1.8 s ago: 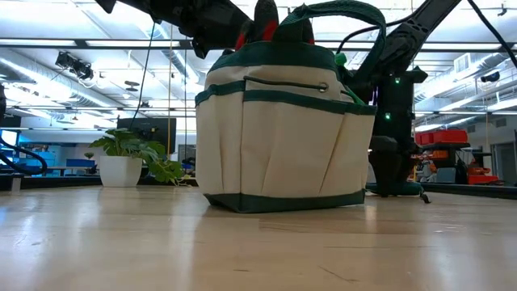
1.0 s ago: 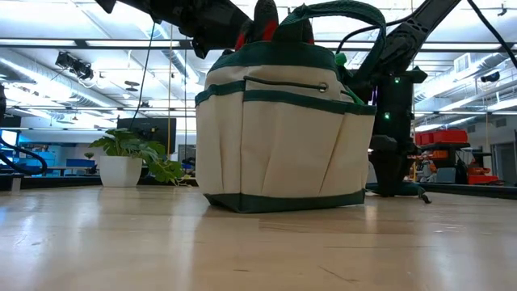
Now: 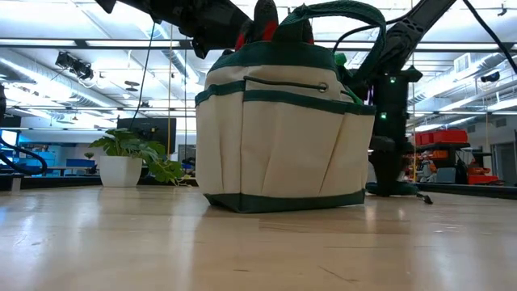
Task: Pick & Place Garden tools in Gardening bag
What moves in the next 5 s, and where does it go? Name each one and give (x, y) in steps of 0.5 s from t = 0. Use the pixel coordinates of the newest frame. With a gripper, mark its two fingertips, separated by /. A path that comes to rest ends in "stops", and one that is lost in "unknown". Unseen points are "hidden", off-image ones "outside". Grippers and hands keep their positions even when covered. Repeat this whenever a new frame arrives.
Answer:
dark green hand tool with wrist cord: (379, 188) (352, 165) hidden (297, 31) (298, 20) (299, 2) hidden hidden hidden hidden (308, 16)
robot's right gripper: (382, 195)/(384, 195) (352, 174)/(354, 174) (333, 104)/(335, 106) (314, 57)/(315, 60) (305, 15)/(305, 19) outside outside outside outside (285, 4)/(286, 9) (308, 18)/(308, 23)

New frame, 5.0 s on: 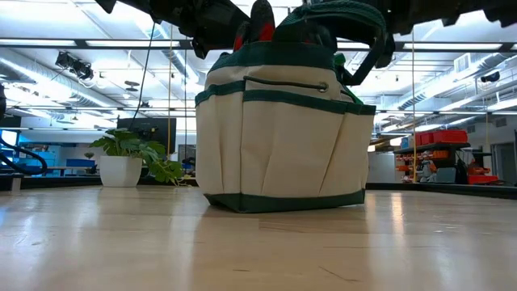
dark green hand tool with wrist cord: (308, 16) (303, 27) hidden hidden hidden hidden hidden hidden hidden hidden hidden
robot's left gripper: (254, 42)/(255, 28) (254, 42)/(255, 28) (254, 42)/(255, 28) (254, 42)/(255, 28) (254, 42)/(255, 28) (254, 42)/(255, 28) (254, 42)/(255, 28) (254, 41)/(255, 28) (257, 34)/(258, 20) (258, 31)/(261, 17) (236, 76)/(242, 71)
robot's right gripper: (308, 18)/(308, 23) (299, 29)/(300, 34) (298, 39)/(298, 43) (297, 40)/(299, 47) (297, 36)/(299, 50) (297, 35)/(299, 50) outside/(302, 16) outside/(322, 9) (314, 33)/(319, 44) (308, 64)/(313, 74) (312, 87)/(318, 96)

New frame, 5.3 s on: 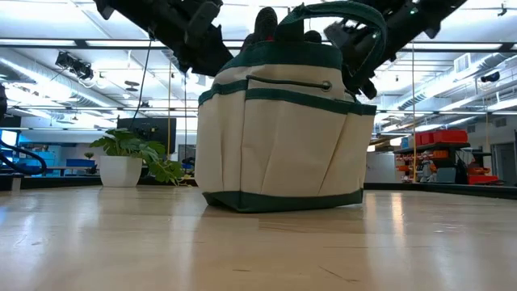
robot's left gripper: (236, 78)/(242, 73) (240, 72)/(246, 66) (242, 68)/(250, 60) (242, 69)/(252, 56) (246, 63)/(255, 48) (246, 62)/(255, 48) (246, 62)/(256, 47) (248, 60)/(257, 45) (248, 60)/(257, 45) (253, 49)/(260, 36) (259, 33)/(266, 16)
robot's right gripper: (311, 94)/(318, 101) (329, 148)/(334, 148) (329, 160)/(332, 160) (332, 160)/(334, 164) (322, 171)/(326, 175) (318, 169)/(322, 173) (319, 190)/(323, 194) (317, 192)/(320, 194) (323, 194)/(324, 195) (329, 184)/(331, 183) (316, 116)/(318, 117)

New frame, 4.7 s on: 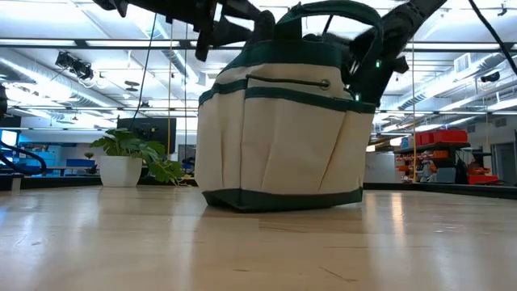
wooden-handled metal garden tool: hidden hidden hidden (307, 4) (301, 7) (292, 10) (286, 14) (285, 20) (285, 21) (287, 19) (292, 21)
robot's left gripper: (259, 35)/(265, 19) (259, 33)/(266, 17) (259, 33)/(265, 17) (259, 33)/(265, 16) (259, 32)/(266, 16) (260, 27)/(266, 10) (260, 27)/(267, 9) (262, 24)/(268, 5) (263, 20)/(268, 0) stops
robot's right gripper: (326, 171)/(328, 171) (316, 85)/(318, 87) (311, 46)/(312, 49) (319, 20)/(321, 24) (320, 3)/(321, 9) (315, 13)/(315, 21) (304, 36)/(304, 43) (301, 44)/(301, 50) (301, 48)/(302, 54) (308, 42)/(309, 48) (314, 51)/(315, 57)

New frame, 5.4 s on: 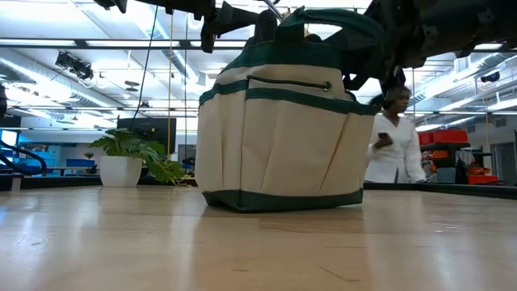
robot's left gripper: (264, 17)/outside (264, 17)/outside (264, 17)/outside (264, 17)/outside (263, 24)/(267, 4) (223, 86)/(223, 71) (176, 95)/(174, 81) (173, 127)/(171, 117) (188, 123)/(188, 114) (197, 117)/(197, 108) (208, 109)/(209, 100)
robot's right gripper: (314, 53)/(315, 59) (314, 52)/(315, 62) (314, 49)/(316, 59) (317, 47)/(319, 65) (324, 22)/(324, 43) (334, 11)/(334, 32) (334, 14)/(334, 35) (328, 2)/(329, 24) (311, 15)/(314, 35) (300, 37)/(305, 53) (307, 59)/(311, 76)

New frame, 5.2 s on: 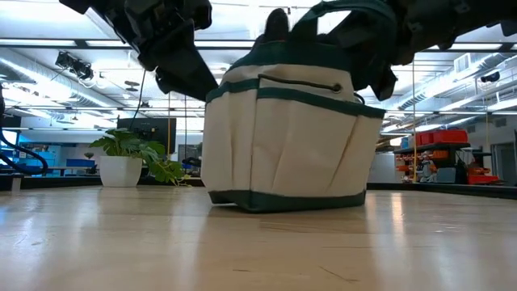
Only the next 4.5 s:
robot's left gripper: (216, 101)/(217, 91) (239, 77)/(242, 64) (249, 63)/(252, 48) (248, 64)/(251, 51) (246, 67)/(249, 54) stops
robot's right gripper: (307, 57)/(311, 76) (309, 62)/(313, 81) (304, 47)/(307, 64) (326, 49)/(328, 58) (321, 71)/(323, 78) (323, 73)/(323, 77) (322, 103)/(321, 106) (309, 77)/(309, 78) (312, 77)/(312, 82) (314, 87)/(314, 91)

